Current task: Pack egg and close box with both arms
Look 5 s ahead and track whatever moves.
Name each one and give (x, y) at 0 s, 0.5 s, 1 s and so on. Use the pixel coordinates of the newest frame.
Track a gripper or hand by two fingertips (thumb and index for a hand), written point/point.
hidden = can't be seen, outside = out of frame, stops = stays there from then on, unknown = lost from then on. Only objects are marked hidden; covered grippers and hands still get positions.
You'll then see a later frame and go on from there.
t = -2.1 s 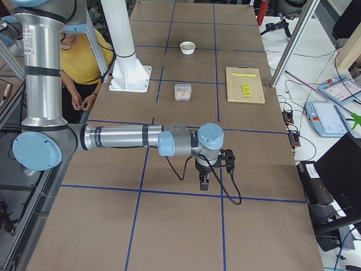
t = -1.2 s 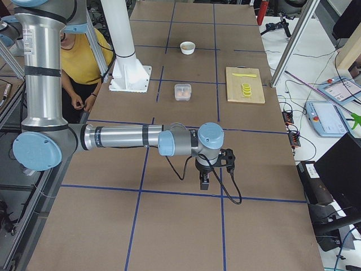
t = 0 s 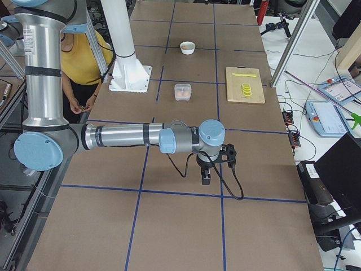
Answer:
hand on the left: (80, 107)/(78, 112) (80, 108)/(78, 113) (80, 109)/(78, 114) (79, 109)/(77, 114) (74, 109)/(71, 114) (69, 109)/(66, 113) (66, 106)/(64, 110) stops
robot's left gripper: (208, 7)/(203, 9) (202, 23)/(194, 24) (196, 37)/(187, 36) (192, 42)/(184, 41) (188, 45)/(180, 45) stops

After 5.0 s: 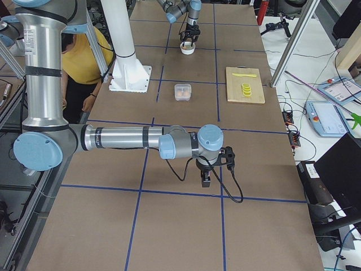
brown egg: (187, 47) (187, 47) (187, 47) (187, 47) (187, 47) (187, 45) (187, 43) (197, 42) (195, 56) (190, 73) (187, 80)
hand on the left: (67, 103)/(64, 108) (66, 104)/(64, 109) (67, 103)/(64, 107) (67, 101)/(64, 105) (69, 99)/(66, 103) (73, 97)/(70, 102) (77, 96)/(73, 100) (79, 91)/(75, 95) (74, 85)/(70, 89) (69, 79)/(65, 85) (71, 82)/(70, 89)
robot's left gripper: (190, 46)/(182, 46) (189, 47)/(182, 47) (189, 47)/(181, 47) (188, 48)/(181, 47) (188, 48)/(181, 48) (186, 49)/(181, 48) (186, 45)/(181, 45) (198, 40)/(193, 41) (199, 52)/(195, 53) (190, 72)/(187, 74) (185, 82)/(183, 84)

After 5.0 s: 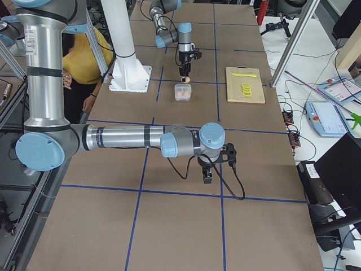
brown egg: (187, 80) (184, 83) (182, 86) (180, 89) stops
hand on the left: (71, 82)/(70, 89) outside outside outside outside outside outside outside (78, 90)/(74, 95) (78, 88)/(73, 93) outside
robot's left gripper: (185, 82)/(183, 84) (183, 83)/(180, 85) (183, 83)/(180, 85) (185, 82)/(180, 85) (188, 79)/(183, 82) (199, 62)/(194, 64) (212, 44)/(206, 47) (217, 34)/(211, 37) (218, 33)/(211, 37) (218, 33)/(212, 36) (221, 26)/(214, 30)
robot's right gripper: (203, 159)/(205, 178) (203, 160)/(205, 178) (203, 159)/(205, 178) (203, 159)/(205, 178) (202, 155)/(204, 174) (203, 138)/(205, 156) (203, 113)/(203, 128) (197, 81)/(195, 94) (195, 62)/(192, 74) (194, 63)/(191, 75) (189, 74)/(186, 86)

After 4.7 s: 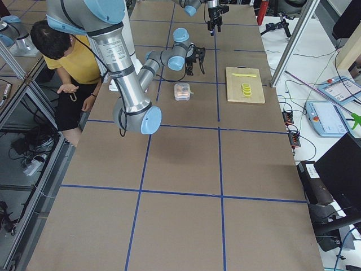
hand on the left: (78, 87)/(72, 92) outside outside outside outside outside (76, 74)/(77, 81) (77, 75)/(78, 82) (78, 75)/(78, 82) (80, 76)/(80, 83) (83, 78)/(82, 85)
robot's left gripper: (219, 30)/(213, 34) (222, 22)/(215, 26) (222, 16)/(214, 21) (225, 5)/(217, 10) outside outside outside outside outside outside outside
robot's right gripper: (192, 66)/(190, 78) (189, 82)/(186, 93) (195, 105)/(193, 118) (205, 142)/(207, 158) (214, 166)/(219, 184) (217, 164)/(222, 183) (215, 167)/(220, 186) (213, 170)/(218, 189) (210, 170)/(215, 189) (208, 171)/(212, 191) (205, 174)/(208, 193)

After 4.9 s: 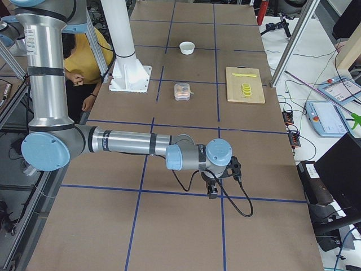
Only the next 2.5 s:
hand on the left: (82, 77)/(82, 84) (83, 80)/(82, 87) (84, 83)/(82, 89) (84, 86)/(82, 93) (85, 91)/(83, 97) (86, 95)/(83, 102)
hand on the right: (82, 107)/(83, 111) (80, 103)/(80, 107) (78, 98)/(76, 102) (78, 97)/(75, 102) (79, 100)/(78, 105) (81, 103)/(80, 108)

